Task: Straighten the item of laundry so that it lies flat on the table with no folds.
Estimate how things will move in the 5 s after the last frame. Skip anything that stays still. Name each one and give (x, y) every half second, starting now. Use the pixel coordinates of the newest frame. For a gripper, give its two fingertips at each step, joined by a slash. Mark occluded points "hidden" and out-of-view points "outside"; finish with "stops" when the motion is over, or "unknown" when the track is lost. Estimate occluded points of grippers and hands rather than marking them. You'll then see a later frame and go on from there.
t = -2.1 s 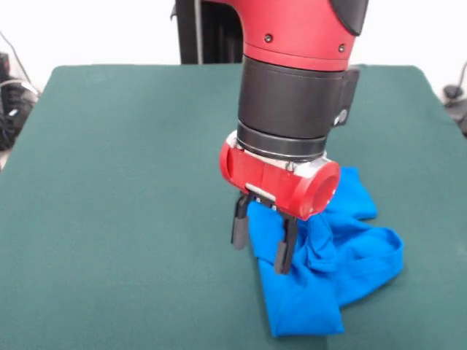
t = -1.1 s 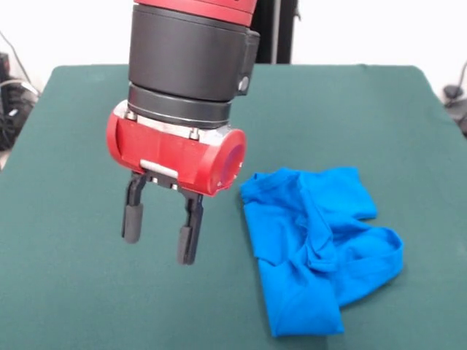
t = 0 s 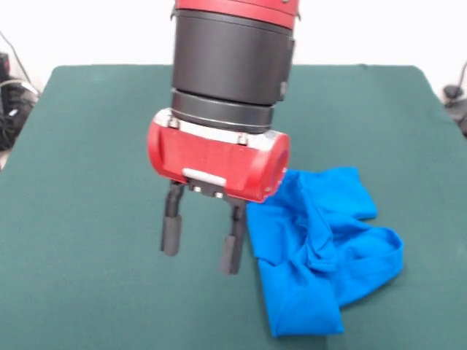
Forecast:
gripper: (209, 271)/(167, 255) (284, 275)/(237, 262) (317, 262)/(275, 252) (278, 251)/(242, 241) (294, 251)/(258, 243) (333, 251)/(294, 244) (346, 253)/(307, 246) (346, 256)/(306, 250) (353, 259)/(313, 253) (375, 257)/(334, 253) (369, 249)/(330, 245)

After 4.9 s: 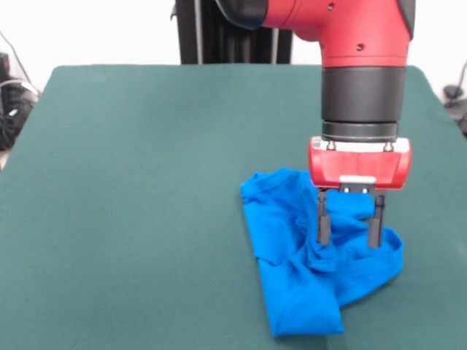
blue garment: (318, 247) (318, 247) (318, 247) (318, 246) (318, 245) (318, 245) (319, 246) (320, 246) (320, 246) (327, 246) (337, 246)
gripper: (370, 249)/(332, 246) (348, 247)/(311, 243) (336, 250)/(299, 246) (318, 250)/(285, 245) (300, 241)/(269, 235) (302, 242)/(271, 236) (309, 241)/(277, 236) (312, 242)/(280, 237) (316, 242)/(284, 237) (338, 240)/(306, 236) (371, 236)/(338, 233)

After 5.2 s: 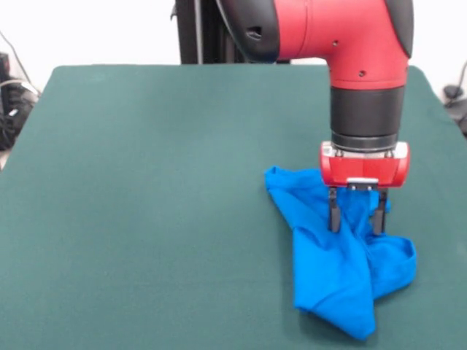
gripper: (375, 235)/(342, 233) (375, 236)/(342, 233) (348, 237)/(315, 234) (331, 227)/(296, 222) (331, 222)/(296, 217) (335, 222)/(300, 216) (367, 220)/(331, 216) (403, 215)/(366, 213) (406, 216)/(369, 213) (411, 217)/(373, 215) (412, 217)/(375, 216)

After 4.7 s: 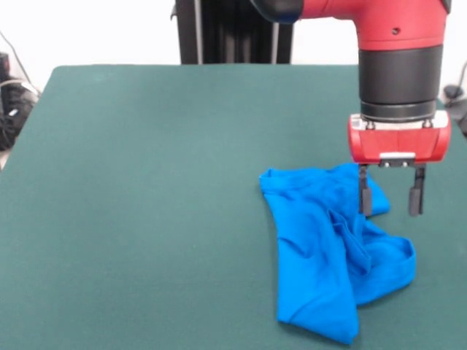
gripper: (413, 217)/(375, 216) (411, 217)/(374, 216) (414, 218)/(377, 217) (410, 219)/(374, 219) (402, 228)/(367, 229) (384, 235)/(350, 235) (385, 235)/(352, 236) (392, 231)/(358, 232) (388, 228)/(355, 228) (389, 223)/(357, 223) (388, 222)/(356, 222)

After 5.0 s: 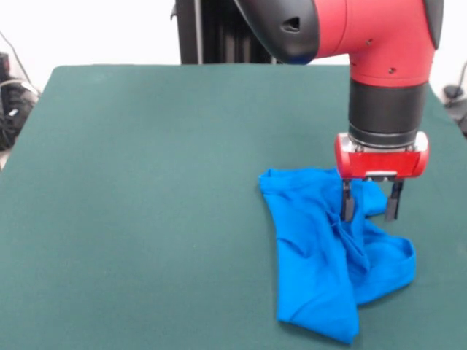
gripper: (388, 222)/(356, 222) (401, 221)/(368, 220) (404, 221)/(371, 220) (403, 222)/(369, 220) (401, 225)/(365, 222) (398, 227)/(361, 224) (407, 229)/(370, 227) (428, 227)/(391, 230) (424, 227)/(390, 234) (410, 229)/(375, 236) (408, 230)/(373, 237)

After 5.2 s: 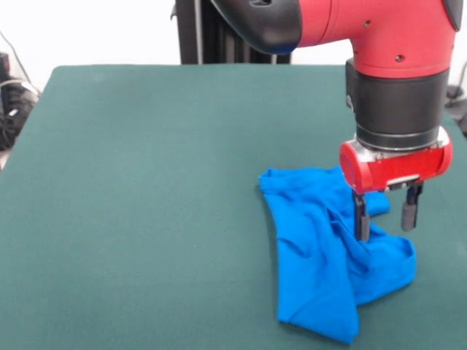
gripper: (409, 231)/(374, 239) (410, 239)/(376, 246) (414, 241)/(379, 249) (418, 242)/(383, 250) (416, 243)/(382, 252) (412, 243)/(379, 251) (409, 242)/(377, 251) (404, 244)/(372, 252) (391, 245)/(359, 253) (386, 244)/(354, 252) (384, 245)/(352, 253)

